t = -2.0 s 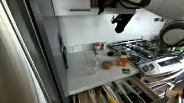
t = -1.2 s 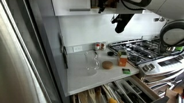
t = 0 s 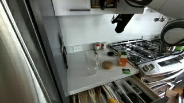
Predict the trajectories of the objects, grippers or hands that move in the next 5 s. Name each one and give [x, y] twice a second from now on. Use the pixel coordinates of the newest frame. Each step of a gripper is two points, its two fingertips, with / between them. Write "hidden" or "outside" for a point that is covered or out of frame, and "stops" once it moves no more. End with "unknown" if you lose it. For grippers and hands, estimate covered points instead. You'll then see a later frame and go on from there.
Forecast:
yellow spatula with wooden handle: hidden hidden hidden hidden hidden hidden [101, 0] [102, 1] [103, 1] [103, 1] [104, 3]
gripper: [100, 8]/[101, 9] [101, 7]/[101, 8] [101, 5]/[101, 6] [101, 3]/[102, 4] [104, 2]/[103, 3] outside outside [109, 1]/[109, 2] [109, 2]/[109, 3] [108, 3]/[108, 4] [109, 4]/[109, 5]

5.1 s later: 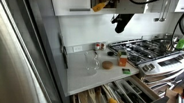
yellow spatula with wooden handle: [105, 4] [102, 17] [100, 23] [98, 28] [96, 33] [94, 35] [95, 40] [93, 47] [89, 60] [91, 61] [91, 61]
gripper: [109, 5]/[109, 6] [107, 17]/[108, 17] [105, 22]/[106, 22] [103, 26]/[104, 26] [99, 33]/[100, 33] [96, 35]/[97, 35] [97, 39]/[98, 39] [96, 41]/[98, 41] [94, 37]/[101, 38] [101, 33]/[111, 33] [104, 29]/[115, 28]

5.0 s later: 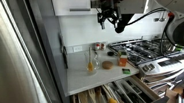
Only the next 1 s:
gripper: [104, 29]/[115, 28] [99, 23]/[107, 23] [100, 18]/[102, 18]

